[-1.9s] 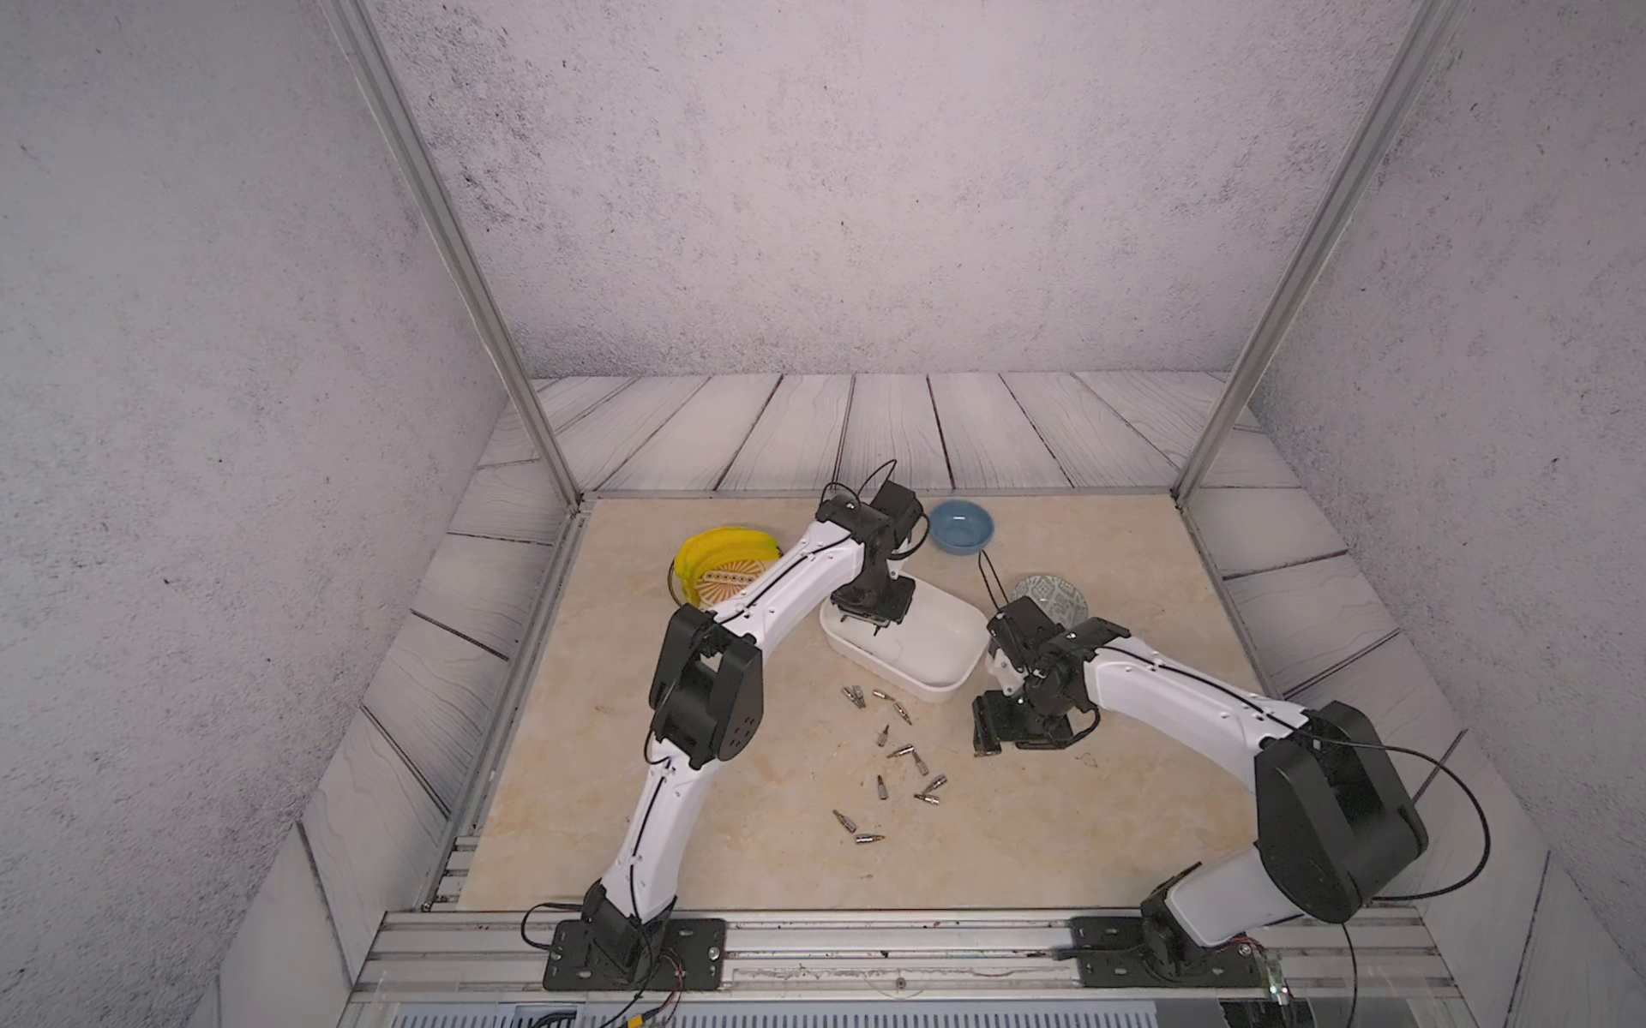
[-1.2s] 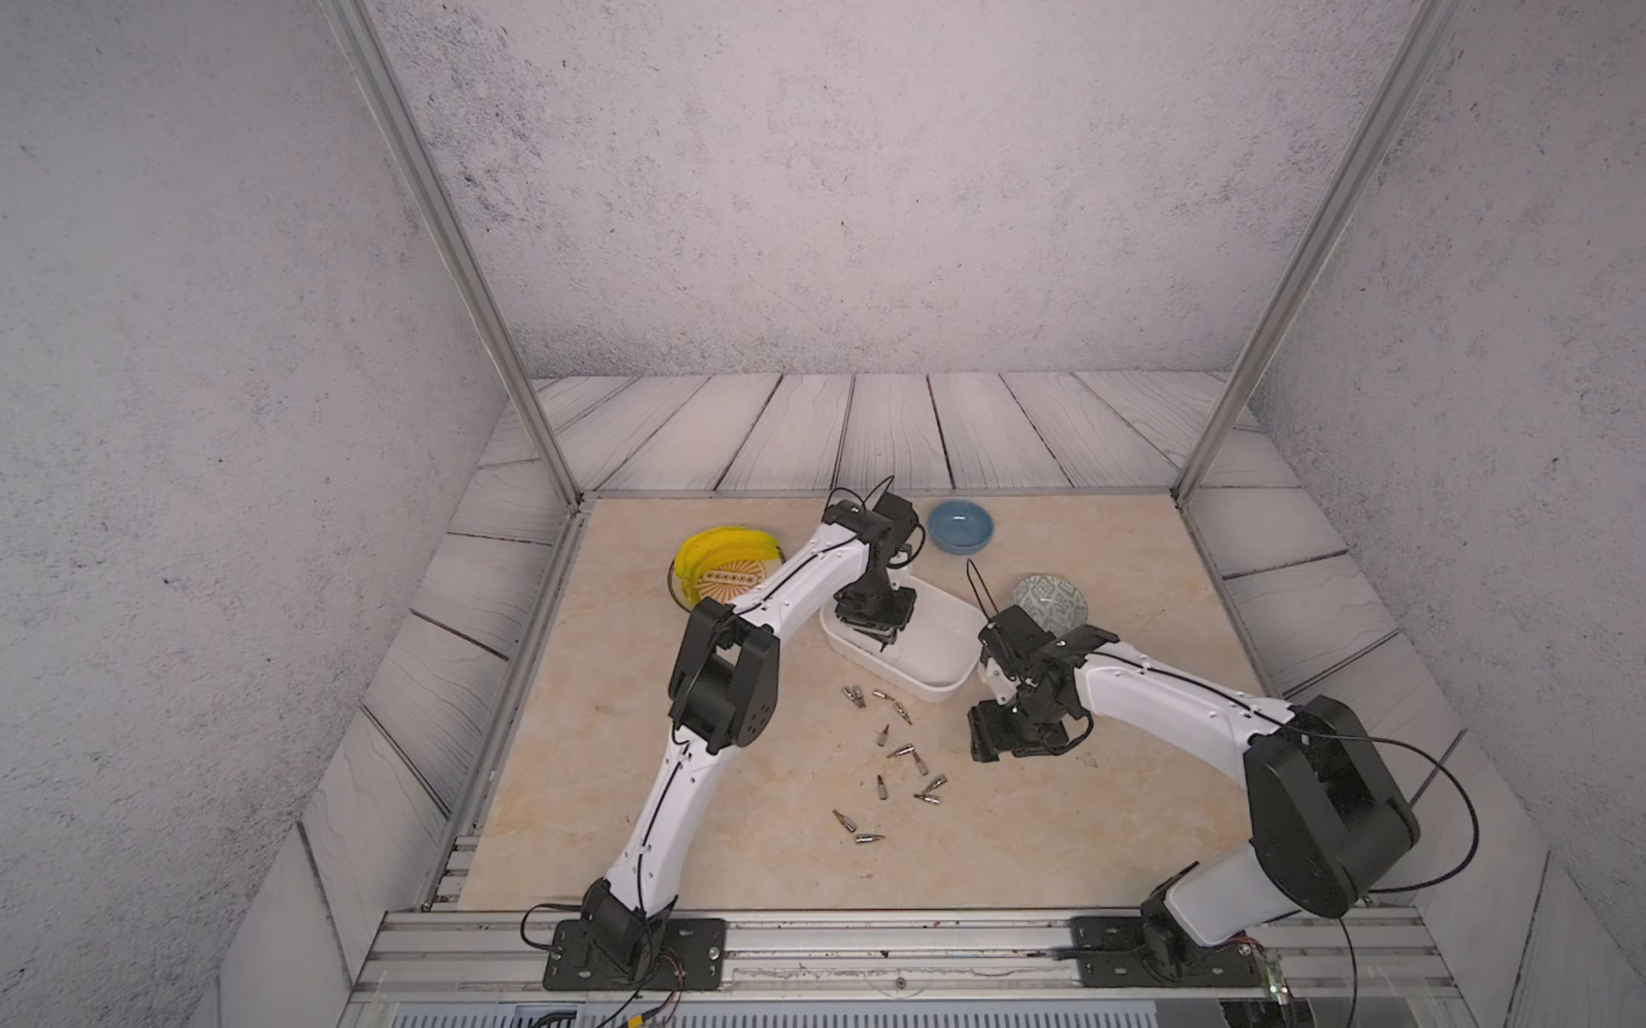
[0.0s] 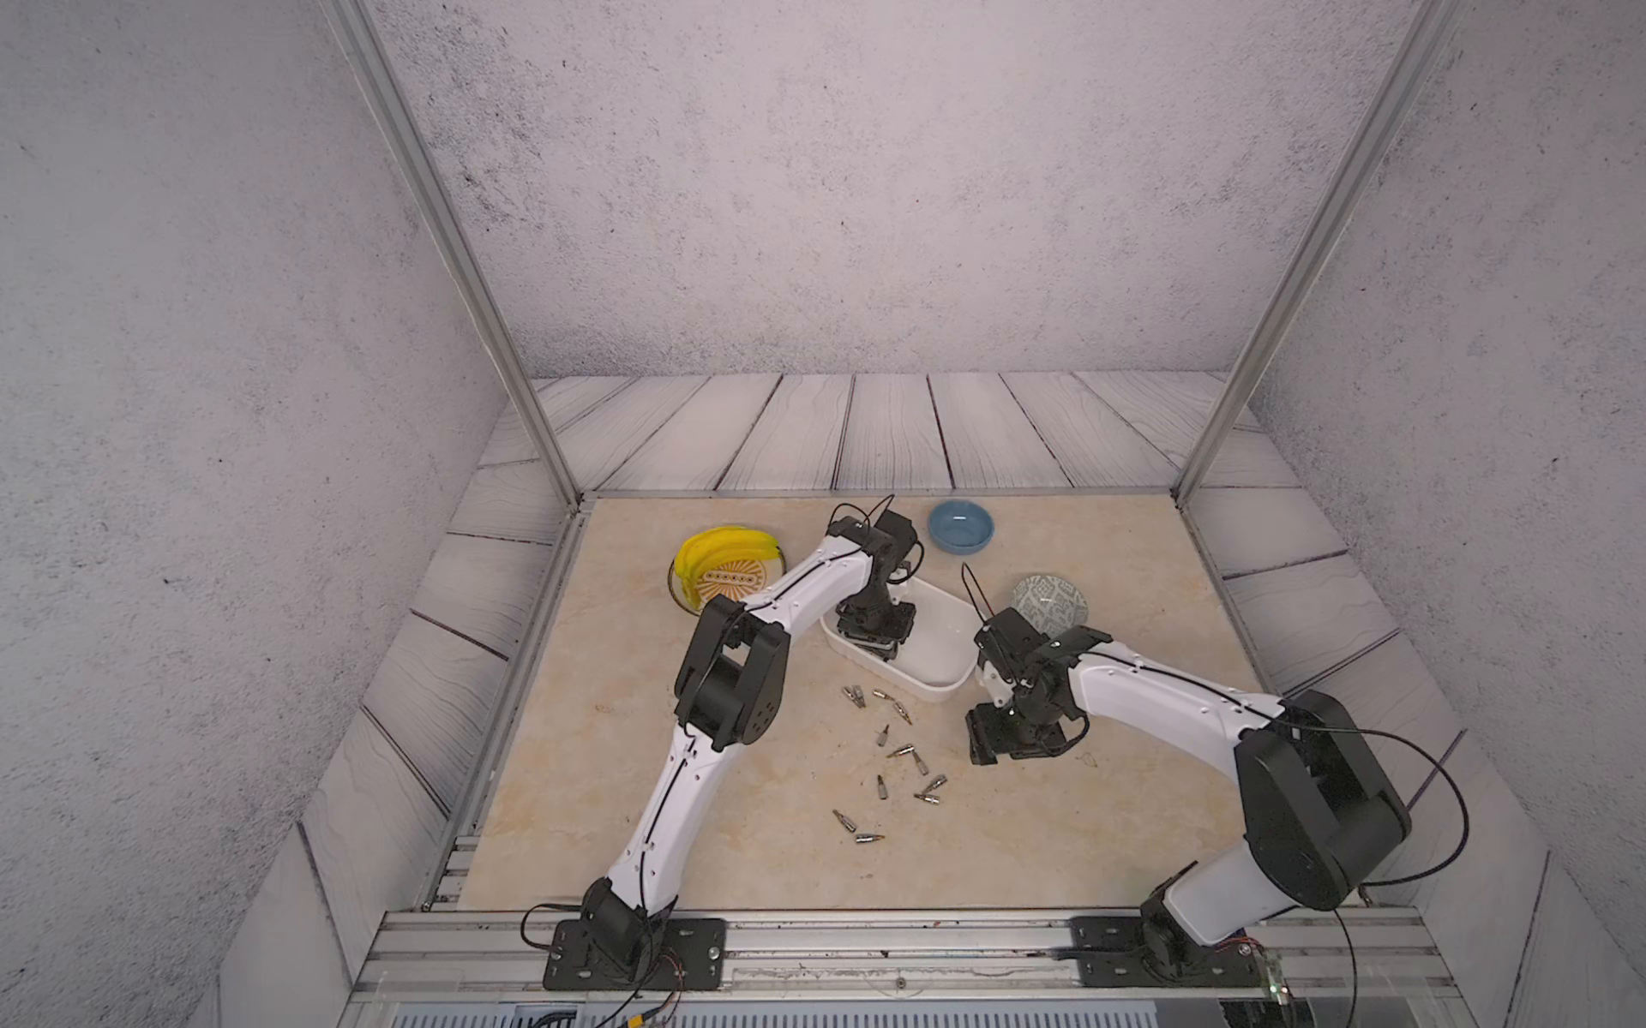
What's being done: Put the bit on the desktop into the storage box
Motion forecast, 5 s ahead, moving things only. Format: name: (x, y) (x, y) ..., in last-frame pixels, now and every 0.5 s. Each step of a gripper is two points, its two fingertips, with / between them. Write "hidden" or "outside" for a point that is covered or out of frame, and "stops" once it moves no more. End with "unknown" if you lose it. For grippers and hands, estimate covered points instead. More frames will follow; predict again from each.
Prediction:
robot's left gripper: (886, 654)/(893, 656) (881, 652)/(903, 656) (884, 604)/(910, 609) (871, 603)/(899, 608) (853, 594)/(882, 600) (840, 611)/(869, 617) (837, 621)/(866, 627) (832, 643)/(860, 648) (814, 669)/(843, 674) (789, 731)/(819, 736) (798, 750)/(828, 756)
robot's right gripper: (973, 760)/(1016, 755) (969, 762)/(1012, 756) (969, 755)/(1010, 748) (970, 761)/(1009, 753) (971, 759)/(1009, 751) (970, 755)/(1005, 750) (973, 754)/(1001, 750) (979, 748)/(1006, 744) (954, 663)/(982, 658) (914, 651)/(940, 644) (911, 670)/(936, 663)

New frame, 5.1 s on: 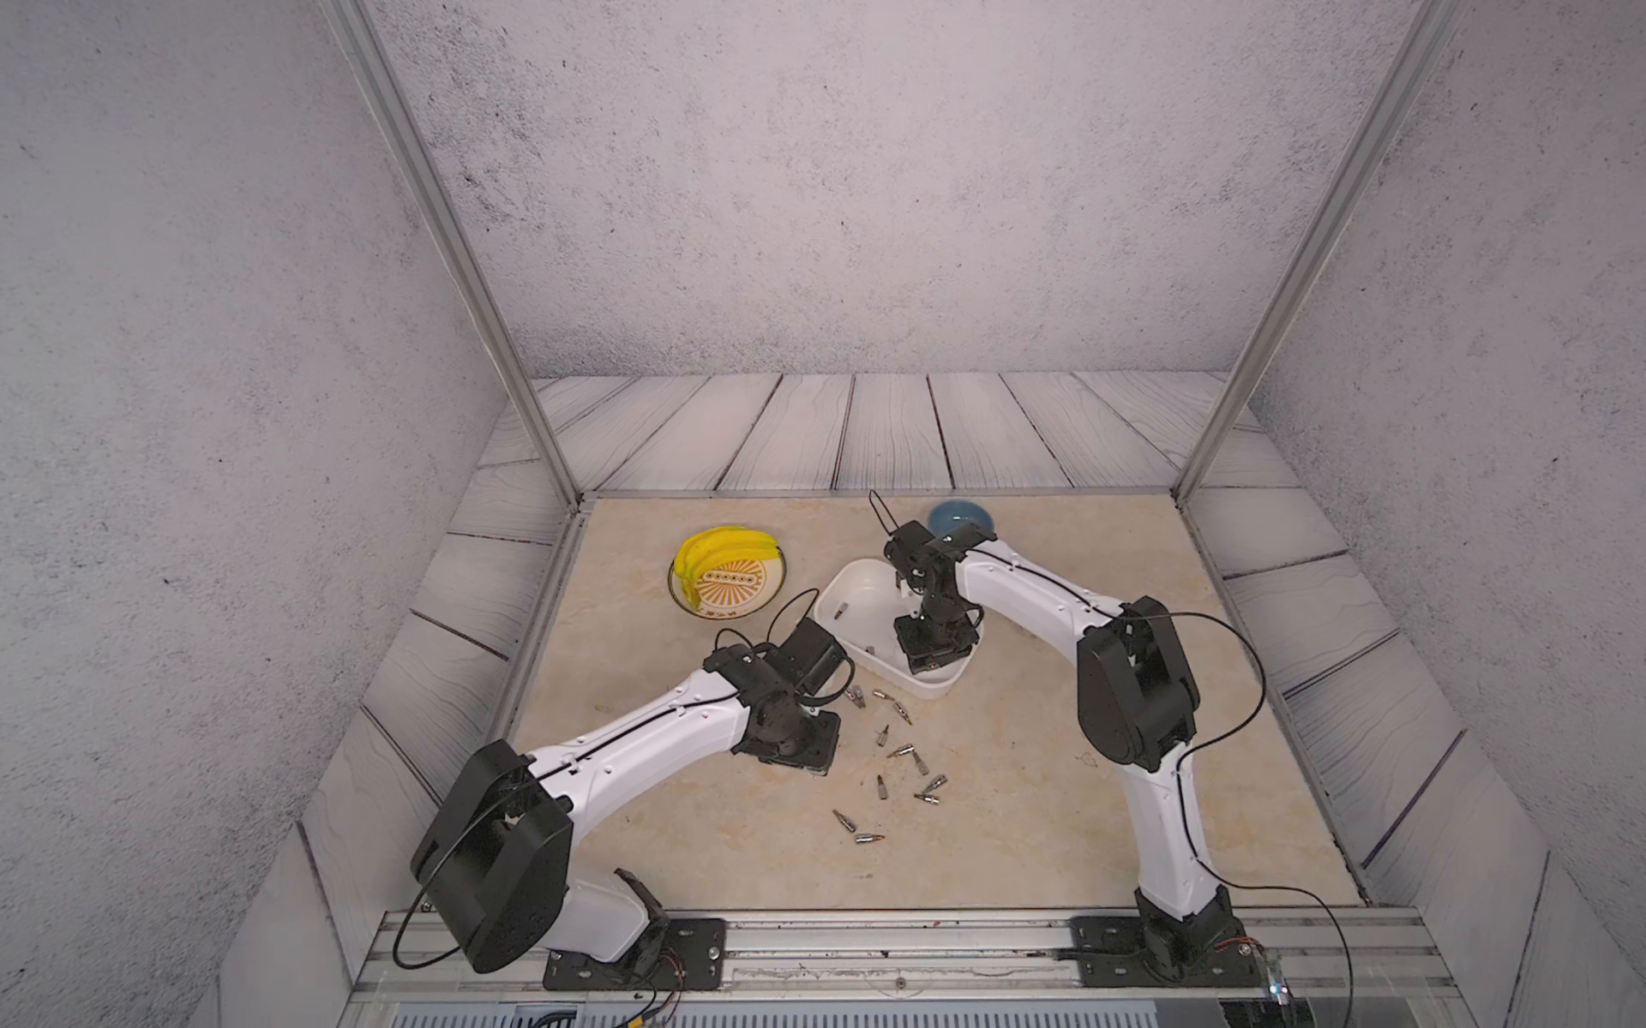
robot's left gripper: (800, 754)/(830, 761) (817, 775)/(847, 783) (820, 784)/(850, 791) (822, 793)/(851, 802) (818, 812)/(849, 823) (815, 805)/(854, 819) (820, 820)/(860, 838) (812, 826)/(846, 842) (812, 825)/(835, 836) (821, 827)/(830, 831) (832, 780)/(841, 784)
robot's right gripper: (911, 672)/(937, 665) (916, 688)/(941, 681) (911, 692)/(943, 684) (914, 676)/(955, 666) (925, 681)/(968, 671) (928, 690)/(972, 679) (931, 691)/(975, 680) (933, 687)/(977, 677) (935, 692)/(979, 681) (943, 701)/(987, 690) (949, 750)/(993, 737)

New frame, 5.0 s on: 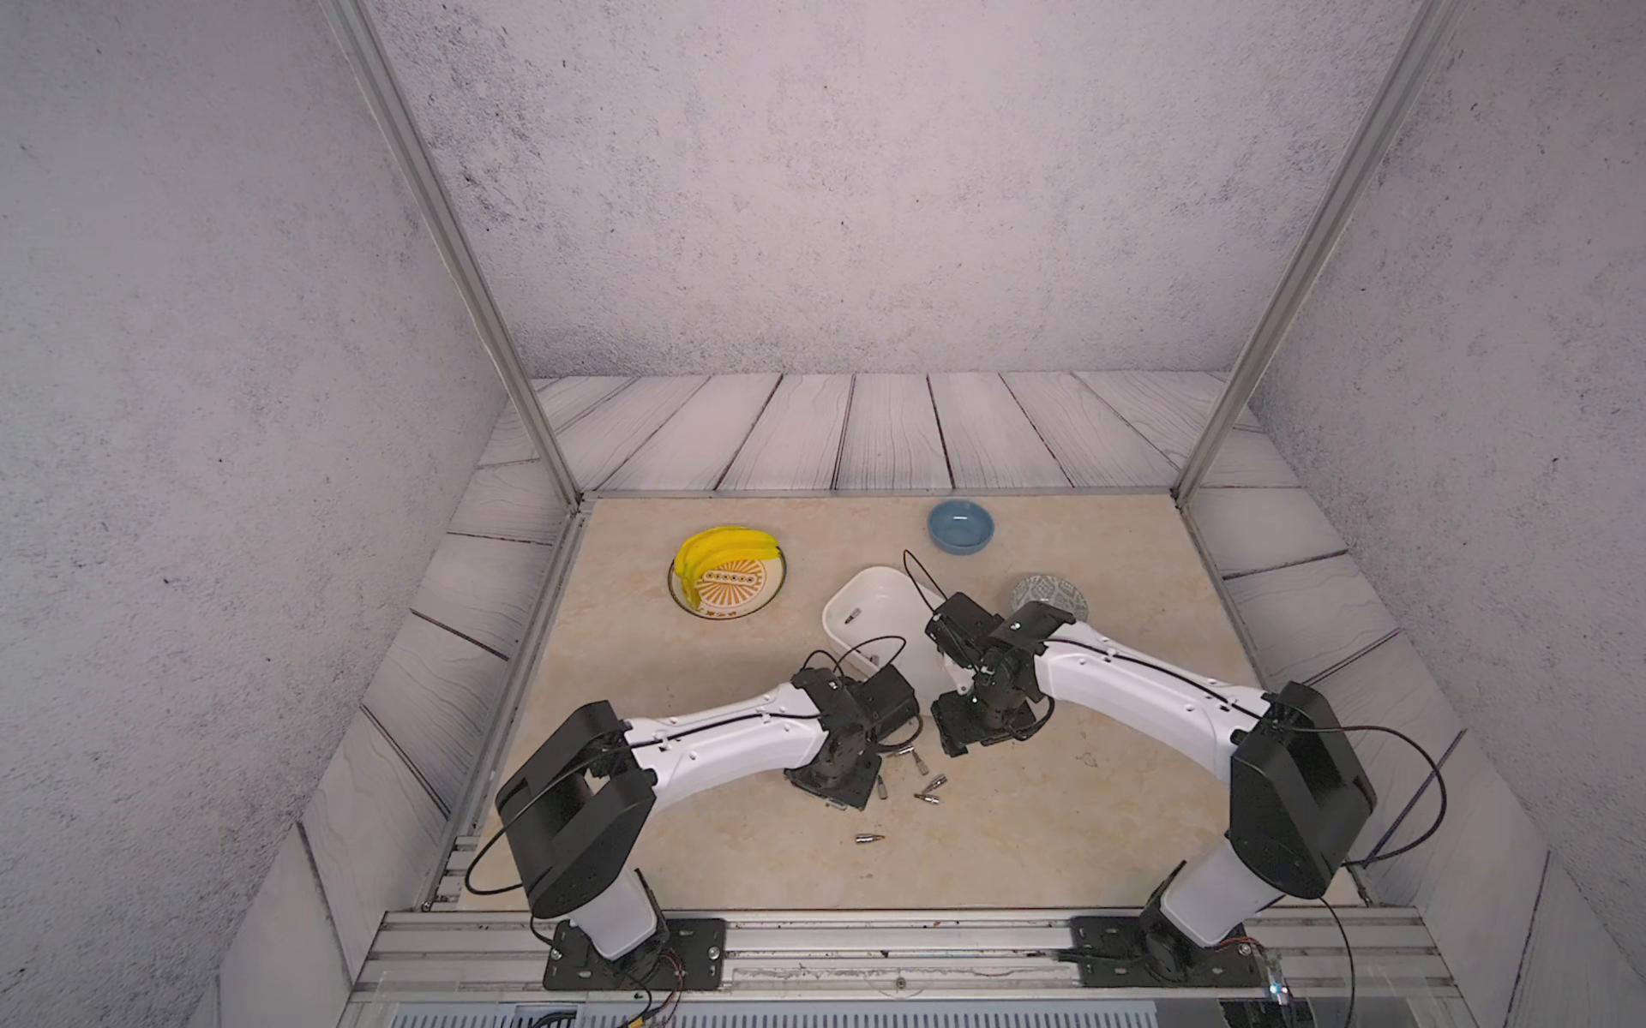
silver metal bit: (836, 804) (877, 683) (891, 658) (892, 666) (891, 670) (887, 670) stops
robot's left gripper: (829, 788)/(838, 792) (876, 659)/(885, 661) (899, 652)/(907, 654) (901, 669)/(909, 671) (902, 675)/(910, 677) (898, 673)/(916, 678) (906, 629)/(930, 634) (861, 630)/(889, 637) (830, 685)/(857, 691) (815, 713)/(844, 719) (811, 721)/(840, 726)
robot's right gripper: (947, 747)/(991, 735) (966, 751)/(1012, 742) (968, 764)/(1014, 755) (966, 762)/(1011, 753) (964, 765)/(1009, 755) (955, 777)/(999, 766) (940, 797)/(980, 782) (937, 791)/(976, 775) stops

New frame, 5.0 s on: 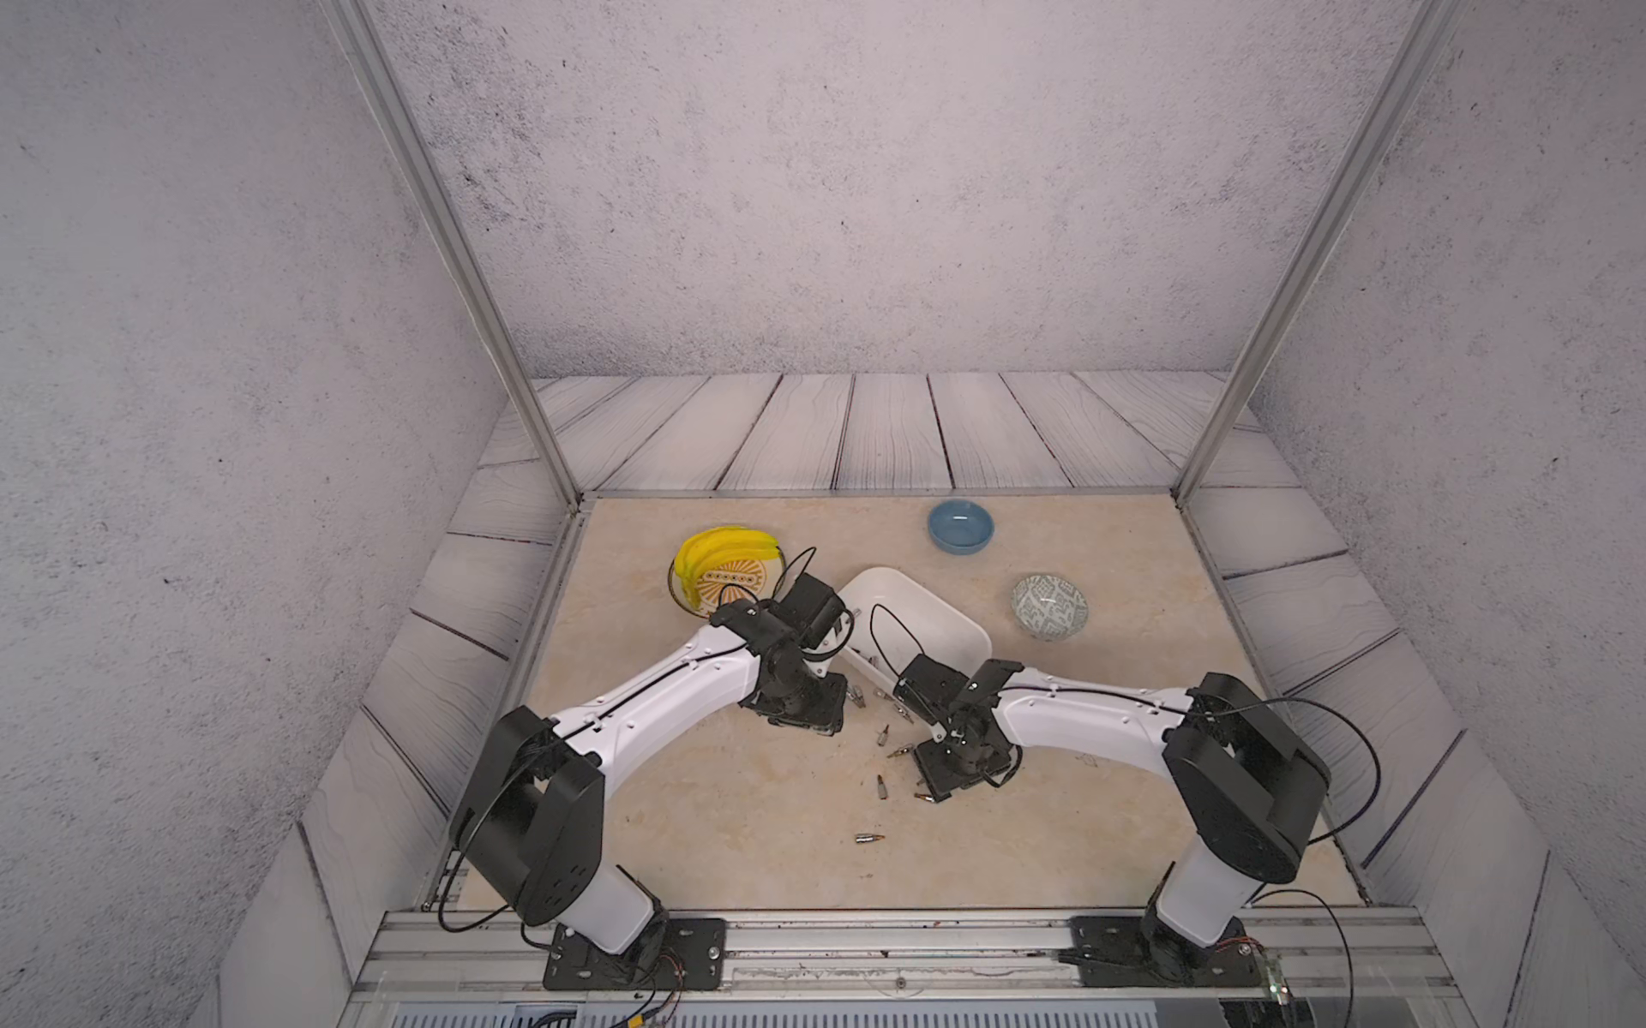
robot's left gripper: (811, 721)/(839, 726) (809, 724)/(837, 730) (807, 726)/(835, 731) (802, 733)/(831, 738) (793, 749)/(822, 754) (788, 765)/(817, 769) (791, 771)/(820, 775) (809, 784)/(838, 790) (816, 788)/(845, 795) (824, 801)/(853, 810) (825, 819)/(853, 830)
robot's right gripper: (933, 789)/(972, 771) (920, 803)/(955, 785) (911, 823)/(941, 805) (914, 827)/(934, 814) (924, 822)/(930, 818) (915, 796)/(921, 792) (927, 657)/(933, 654) (919, 659)/(924, 657) (919, 669)/(924, 667) stops

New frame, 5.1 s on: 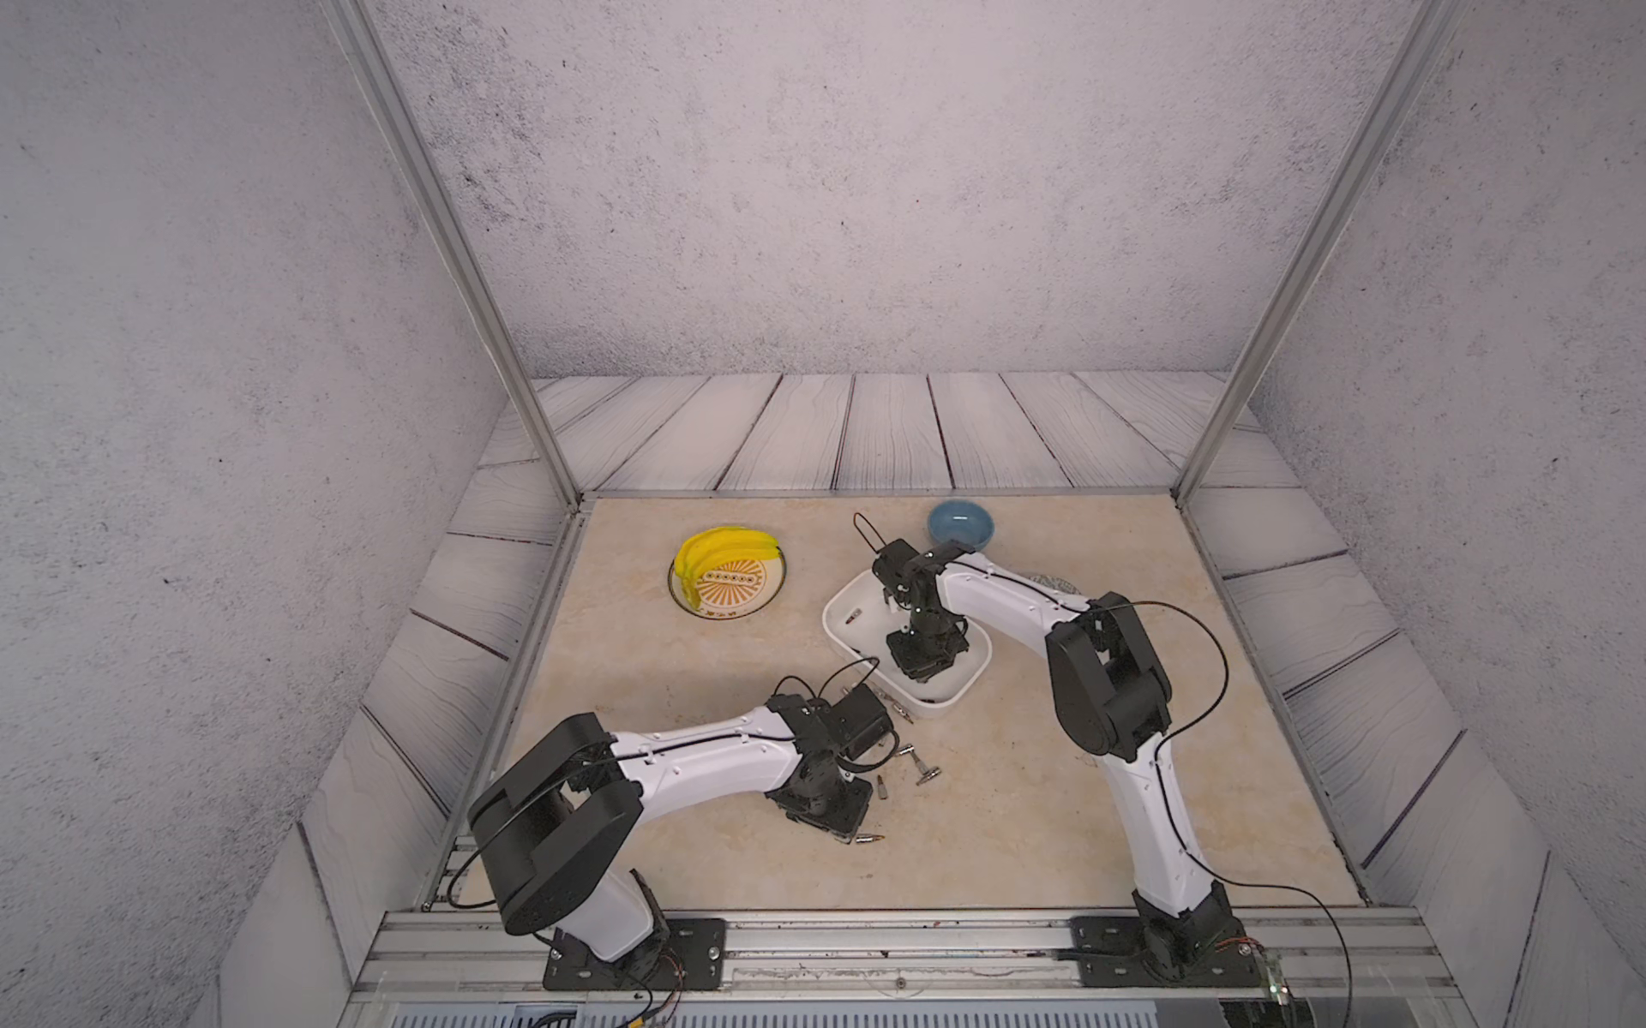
robot's left gripper: (826, 821)/(854, 833) (828, 821)/(856, 834) (837, 832)/(863, 851) (845, 829)/(871, 849) (848, 831)/(870, 848) (851, 833)/(861, 841) (857, 832)/(864, 838) (884, 746)/(893, 751) (910, 661)/(917, 666) (921, 674)/(928, 678) (921, 687)/(928, 691)
robot's right gripper: (917, 679)/(925, 676) (910, 682)/(931, 674) (911, 653)/(944, 642) (923, 648)/(958, 636) (930, 652)/(964, 640) (935, 658)/(969, 646) (938, 659)/(972, 647) (972, 644)/(1010, 635) (1022, 688)/(1063, 682) (1042, 701)/(1084, 695) (1041, 706)/(1084, 701)

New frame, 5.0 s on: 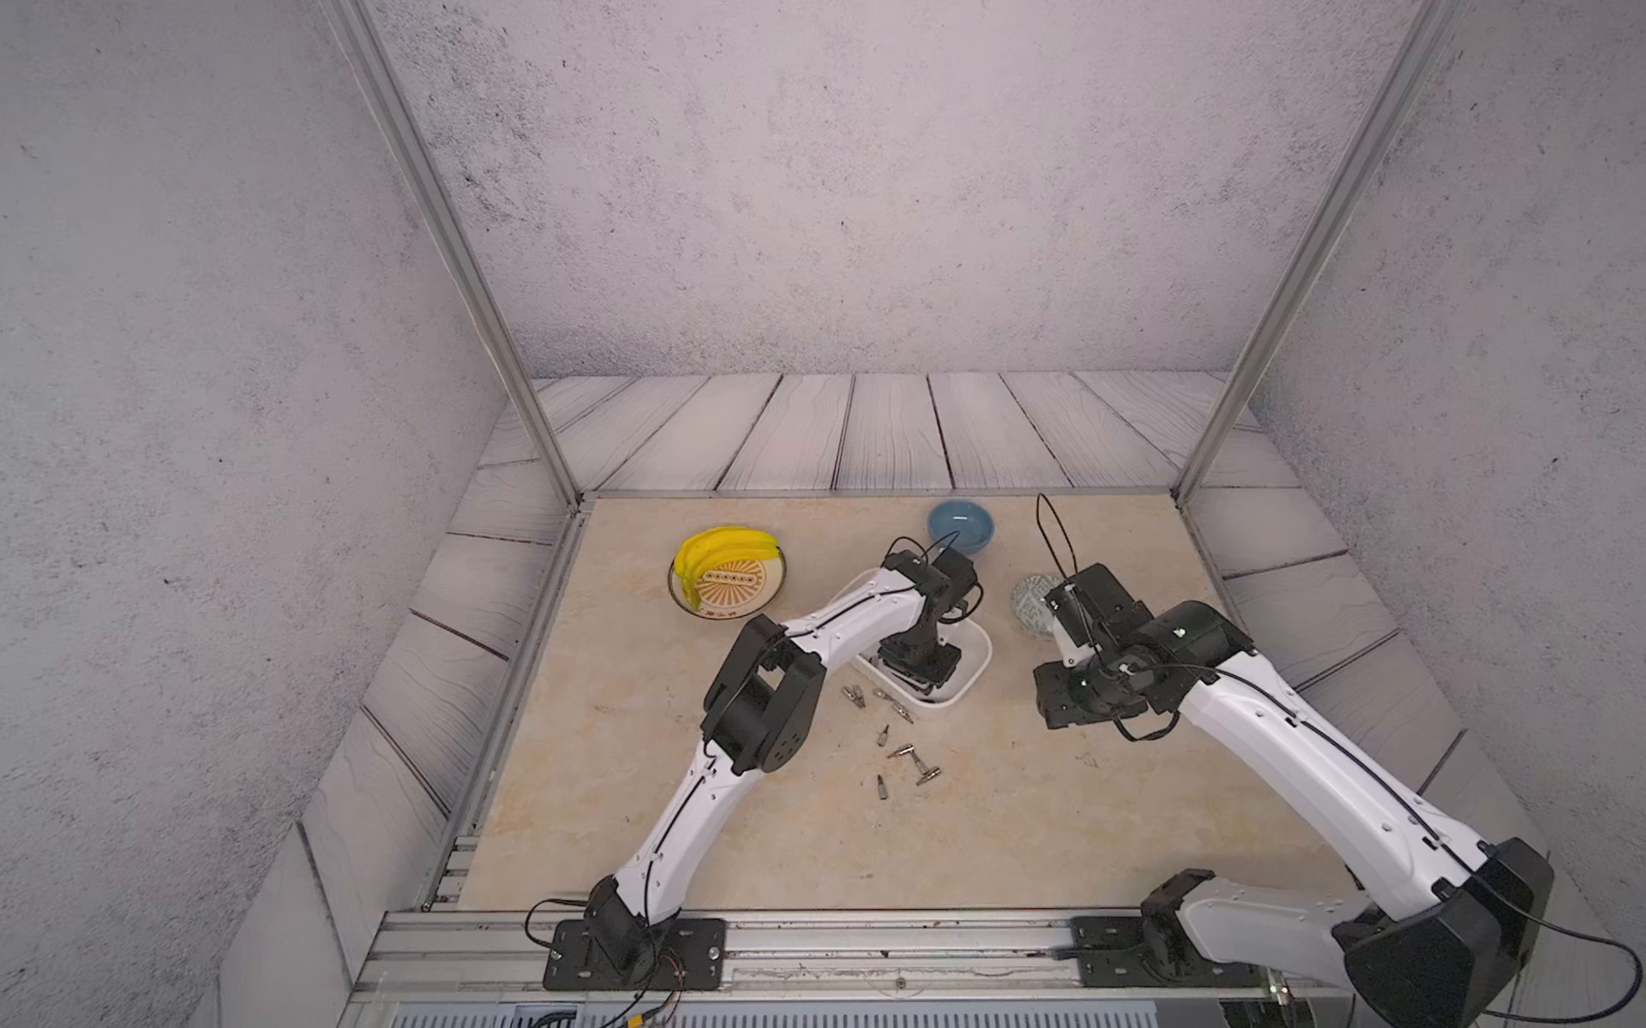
robot's left gripper: (921, 687)/(928, 691) (916, 685)/(933, 694) (919, 648)/(942, 660) (852, 630)/(883, 644) (800, 686)/(832, 699) (785, 704)/(817, 716) (782, 711)/(814, 721) (785, 715)/(816, 726) (784, 721)/(815, 731) stops
robot's right gripper: (1041, 706)/(1084, 701) (1030, 727)/(1071, 723) (995, 761)/(1031, 754) (960, 790)/(995, 776) (930, 767)/(951, 760) (939, 760)/(941, 760) (940, 763)/(941, 763) (933, 783)/(935, 783) (932, 792)/(943, 788) (909, 797)/(940, 782) (899, 802)/(928, 786)

